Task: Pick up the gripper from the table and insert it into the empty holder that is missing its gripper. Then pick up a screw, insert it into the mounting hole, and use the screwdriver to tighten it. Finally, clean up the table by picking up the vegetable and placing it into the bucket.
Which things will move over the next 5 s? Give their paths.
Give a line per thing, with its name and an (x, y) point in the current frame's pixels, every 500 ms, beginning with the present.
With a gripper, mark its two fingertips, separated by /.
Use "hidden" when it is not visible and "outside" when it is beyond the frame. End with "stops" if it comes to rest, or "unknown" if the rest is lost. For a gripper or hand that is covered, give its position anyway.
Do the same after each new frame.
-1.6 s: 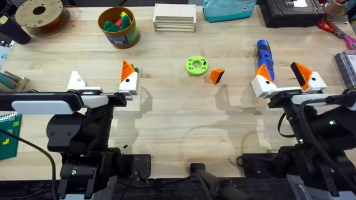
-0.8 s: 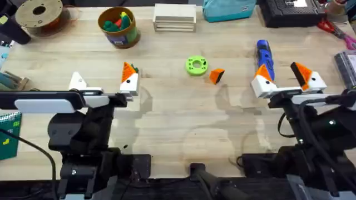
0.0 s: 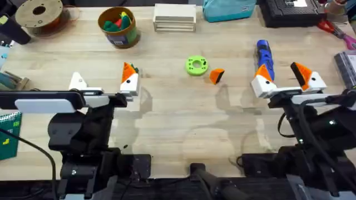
left gripper: (76, 72)/(125, 62) (77, 74)/(126, 64) (78, 75)/(126, 66) (75, 75)/(125, 66) (64, 72)/(119, 66) (69, 58)/(120, 57) (73, 44)/(121, 49) (102, 64)/(140, 73) (116, 77)/(139, 82) (118, 76)/(137, 82) (98, 48)/(145, 55)
right gripper: (264, 64)/(293, 62) (264, 64)/(293, 62) (264, 64)/(293, 62) (266, 63)/(295, 62) (272, 60)/(301, 57) (276, 49)/(292, 41) (279, 38)/(283, 26) (272, 43)/(276, 30) stops

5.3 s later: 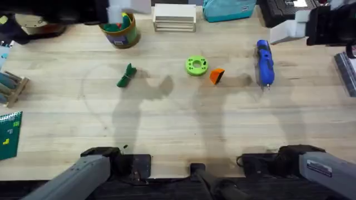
left gripper: (81, 12)/(139, 13) (64, 1)/(132, 3) (85, 44)/(147, 50) (106, 73)/(154, 76) (130, 72)/(174, 96) (135, 73)/(178, 101) (140, 74)/(181, 107) (133, 65)/(180, 99) (129, 66)/(176, 93) stops
right gripper: (270, 44)/(275, 31) (270, 44)/(275, 31) (270, 44)/(275, 31) (270, 44)/(275, 31) (270, 44)/(275, 31) (270, 44)/(275, 31) (270, 44)/(275, 31) (270, 44)/(275, 31) (270, 44)/(275, 31) (236, 55)/(249, 46) (208, 69)/(227, 61)

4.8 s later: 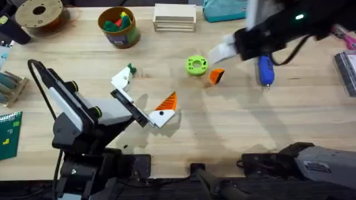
orange gripper finger: (216, 76) (216, 76) (216, 76) (217, 77) (211, 72) (191, 66) (168, 74) (156, 82) (161, 84) stops
left gripper: (129, 67)/(175, 92) (129, 67)/(175, 92) (129, 67)/(175, 92) (129, 67)/(175, 92) (129, 67)/(175, 92) (131, 68)/(177, 94) (138, 71)/(181, 102) (145, 75)/(185, 111) stops
right gripper: (210, 63)/(229, 58) (206, 78)/(224, 67) (206, 85)/(220, 74) (213, 81)/(219, 76) (210, 71)/(215, 72) (193, 64)/(196, 68) (172, 71)/(176, 76) (162, 78)/(166, 83) (167, 79)/(170, 85) stops

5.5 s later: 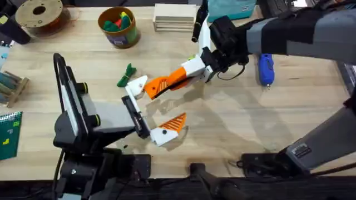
orange gripper finger: (158, 87) (158, 85) (154, 88) (150, 86) (148, 85) (147, 85) (144, 83) (144, 83) (146, 84) (149, 86) (150, 87)
left gripper: (147, 76)/(186, 113) (146, 76)/(185, 113) (146, 75)/(185, 112) (144, 74)/(184, 109) (144, 74)/(184, 109) (143, 74)/(183, 107) (140, 73)/(181, 104) (140, 73)/(181, 103) (142, 74)/(183, 107) (152, 77)/(185, 112) (167, 83)/(185, 113)
right gripper: (164, 82)/(167, 88) (163, 80)/(166, 87) (159, 82)/(162, 89) (154, 79)/(158, 85) (152, 79)/(156, 85) (150, 79)/(154, 85) (146, 78)/(150, 84) (146, 77)/(150, 84) (147, 78)/(152, 86) (161, 69)/(165, 81) (190, 47)/(188, 59)

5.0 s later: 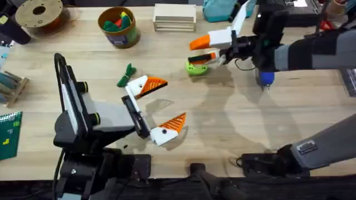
small black screw: hidden (204, 63) (204, 63) (204, 63) (204, 63) (204, 63) (204, 63) (204, 63) (204, 64) (205, 51) (199, 43)
right gripper: (190, 47)/(188, 59) (196, 47)/(203, 58) (192, 61)/(212, 56) (197, 67)/(220, 56) (196, 67)/(216, 59) (196, 68)/(211, 62) (196, 68)/(208, 64) (197, 67)/(207, 64) (202, 65)/(205, 66) (202, 50)/(207, 51) (197, 40)/(202, 41)

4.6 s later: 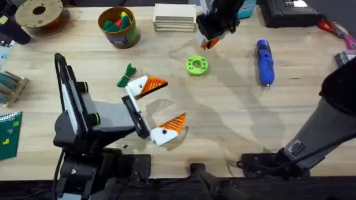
small black screw: (205, 49) (197, 41) (185, 40) (169, 48) hidden hidden hidden hidden hidden hidden hidden
right gripper: (202, 47)/(207, 48) (196, 38)/(201, 40) (185, 37)/(189, 38) (168, 45)/(172, 46) (149, 60)/(153, 61) (137, 75)/(141, 75) (137, 79)/(141, 79) (137, 81)/(141, 81) (137, 83)/(141, 83) stops

